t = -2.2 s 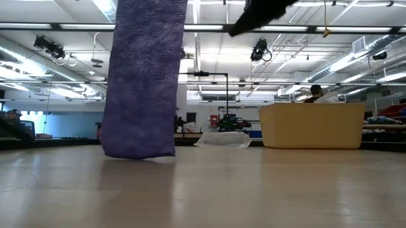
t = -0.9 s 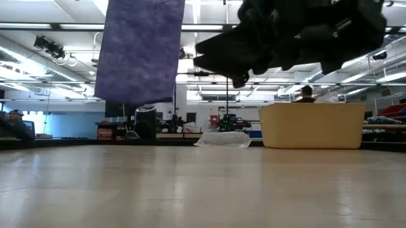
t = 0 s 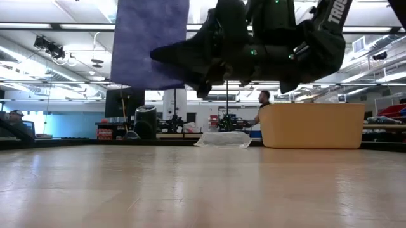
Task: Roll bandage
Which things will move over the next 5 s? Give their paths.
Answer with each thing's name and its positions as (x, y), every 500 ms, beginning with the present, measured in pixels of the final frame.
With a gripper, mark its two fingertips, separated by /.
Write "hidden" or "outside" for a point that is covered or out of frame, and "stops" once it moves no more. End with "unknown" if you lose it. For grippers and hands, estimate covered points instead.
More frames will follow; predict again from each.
purple bandage: (150, 42) (143, 18) hidden hidden (162, 6) (165, 5) hidden hidden hidden (180, 7) (172, 17)
robot's right gripper: (151, 54)/(151, 64) outside outside outside outside outside outside outside (176, 6)/(181, 14) (178, 3)/(181, 16) (187, 18)/(190, 31)

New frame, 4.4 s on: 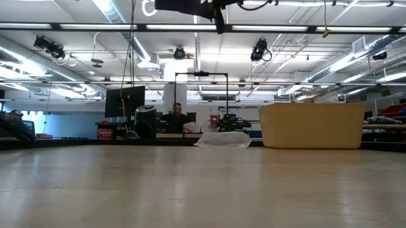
purple bandage: (181, 5) (173, 15) (165, 25) (157, 35) (166, 30) (169, 23) (159, 5) (161, 17) (163, 29) stops
robot's right gripper: outside/(181, 11) (185, 15)/(189, 30) (225, 5)/(222, 16) (240, 13)/(233, 26) (206, 3)/(200, 20) outside/(184, 18) (176, 12)/(173, 20) outside (204, 24)/(206, 36) (193, 26)/(192, 41) (207, 26)/(208, 38)

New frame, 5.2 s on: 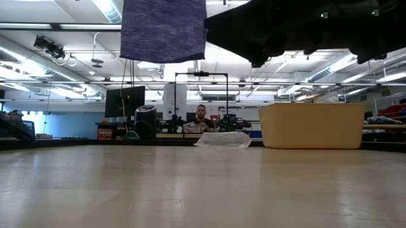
purple bandage: (164, 30) (167, 25) (171, 23) hidden hidden (193, 4) hidden hidden (115, 6) hidden hidden
robot's right gripper: (204, 25)/(205, 38) (189, 22)/(187, 40) (186, 16)/(186, 17) outside outside outside outside outside outside outside outside

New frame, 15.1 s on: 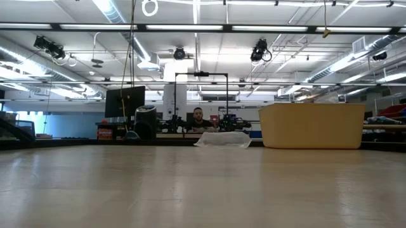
purple bandage: hidden hidden hidden hidden hidden (181, 87) (175, 128) (166, 135) (157, 142) (146, 142) (142, 142)
robot's left gripper: outside outside outside outside outside (164, 87)/(165, 88) (172, 132)/(172, 133) (154, 143)/(156, 147) (133, 150)/(133, 155) (106, 153)/(104, 159) (80, 146)/(76, 153)

